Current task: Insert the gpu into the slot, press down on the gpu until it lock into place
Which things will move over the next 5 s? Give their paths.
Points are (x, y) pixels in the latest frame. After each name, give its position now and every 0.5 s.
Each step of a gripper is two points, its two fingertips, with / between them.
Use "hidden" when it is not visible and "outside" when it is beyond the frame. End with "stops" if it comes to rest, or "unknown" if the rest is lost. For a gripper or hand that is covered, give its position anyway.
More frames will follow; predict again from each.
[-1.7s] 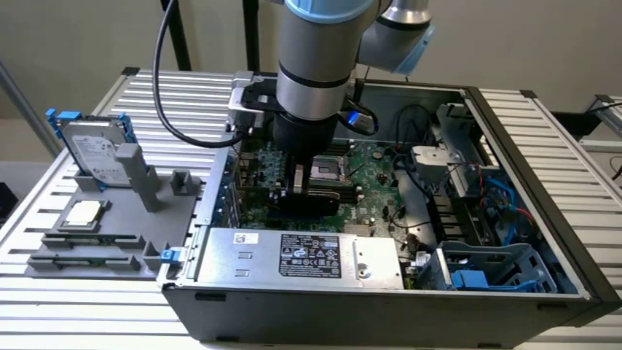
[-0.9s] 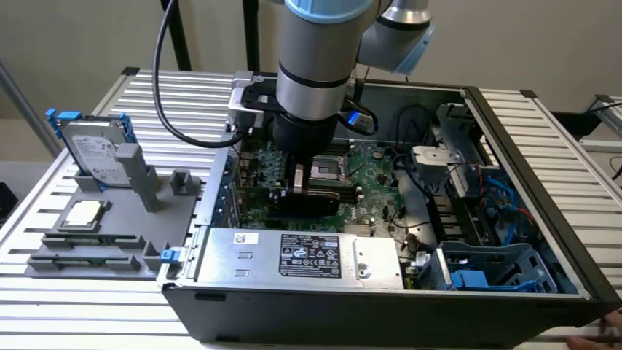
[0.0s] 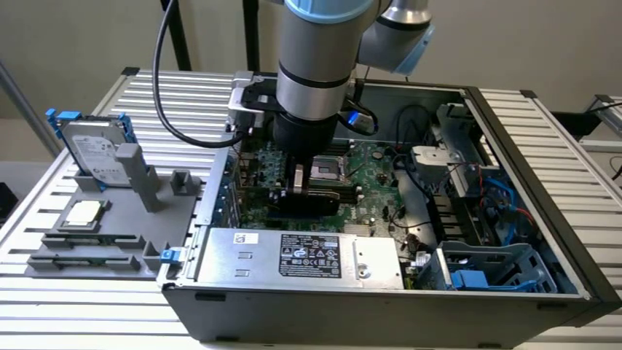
gripper: (293, 191)/(292, 200) (293, 191)/(292, 200) (293, 191)/(292, 199) (293, 191)/(292, 199) (292, 191)/(292, 199) (292, 191)/(292, 200) (292, 192)/(292, 200) (292, 192)/(292, 201) (293, 185)/(292, 200) (293, 175)/(292, 191) (293, 176)/(293, 184)

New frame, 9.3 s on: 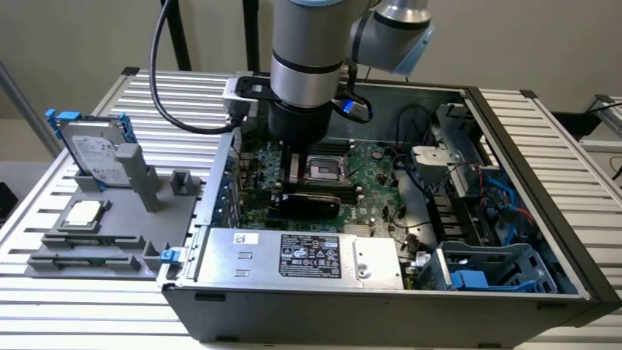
gripper: (289, 189)/(289, 189) (289, 184)/(289, 184) (287, 179)/(287, 180) (280, 180)/(280, 180) (271, 180)/(271, 180) (262, 180)/(262, 181) (254, 180)/(253, 180) (249, 179)/(249, 179) stops

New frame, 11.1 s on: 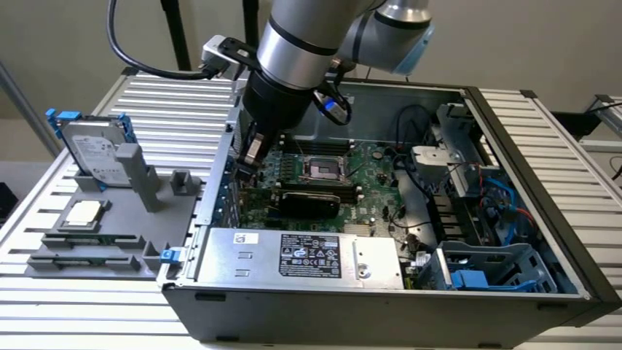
gripper: (245, 176)/(245, 176) (244, 175)/(244, 176) (243, 175)/(243, 175) (243, 175)/(243, 175) (243, 175)/(243, 175) (243, 176)/(242, 176) (243, 176)/(242, 176) (244, 174)/(244, 175) (249, 172)/(249, 172) (260, 174)/(260, 174) (269, 176)/(269, 176)

